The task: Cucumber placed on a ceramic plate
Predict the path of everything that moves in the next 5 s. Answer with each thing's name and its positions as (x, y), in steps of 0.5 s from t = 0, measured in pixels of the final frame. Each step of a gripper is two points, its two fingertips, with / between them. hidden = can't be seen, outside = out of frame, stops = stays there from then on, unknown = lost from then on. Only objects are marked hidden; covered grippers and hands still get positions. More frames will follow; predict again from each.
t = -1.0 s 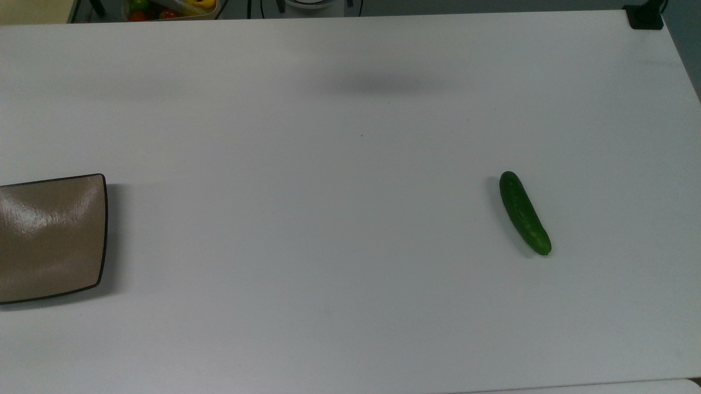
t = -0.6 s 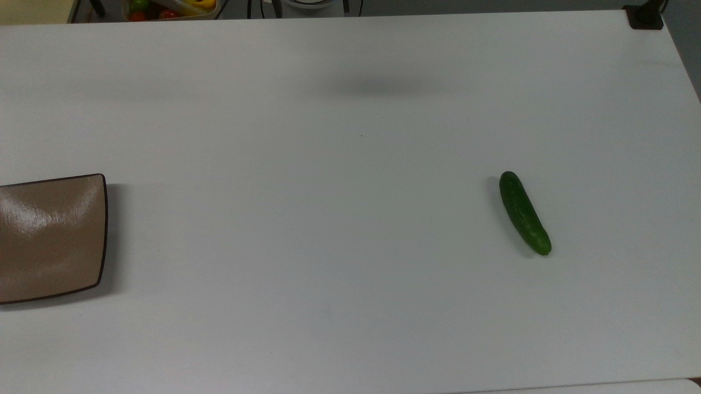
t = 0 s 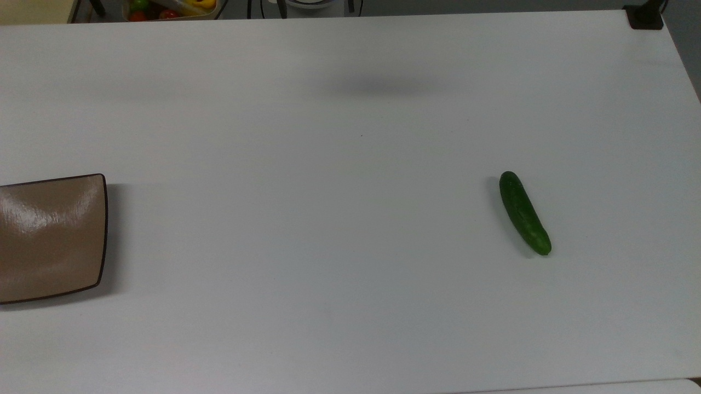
green cucumber: (524, 213) (524, 213) (524, 213) (524, 213) (524, 213) (524, 213) (523, 214) (522, 214) (529, 208) (500, 162) (419, 81)
gripper: (288, 15)/(349, 10) (342, 29)/(402, 19) (443, 104)/(501, 93) (487, 163)/(540, 152) (494, 200)/(539, 187) (496, 211)/(540, 198) (497, 213)/(537, 203) (507, 214)/(527, 209) (516, 210)/(537, 205) (484, 158)/(511, 156) (402, 75)/(432, 72)

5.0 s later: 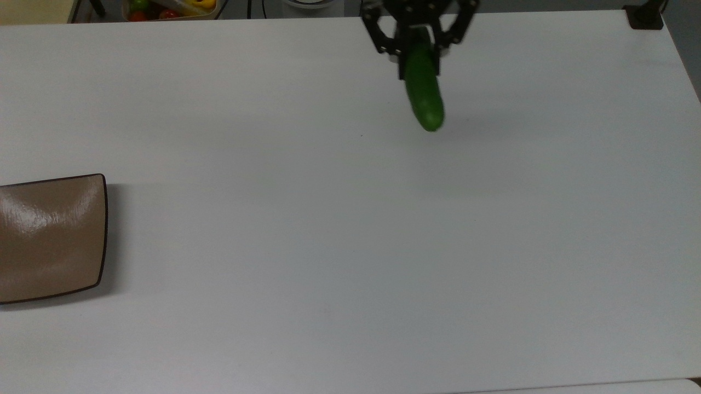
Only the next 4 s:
green cucumber: (422, 81) (308, 77) (142, 96) (40, 157) (39, 207) (42, 238) (39, 245) (45, 243) (38, 245)
gripper: (405, 77)/(435, 74) (276, 73)/(306, 68) (122, 92)/(152, 88) (19, 157)/(51, 158) (18, 211)/(47, 214) (22, 228)/(58, 229) outside/(54, 217) (26, 107)/(99, 108) outside

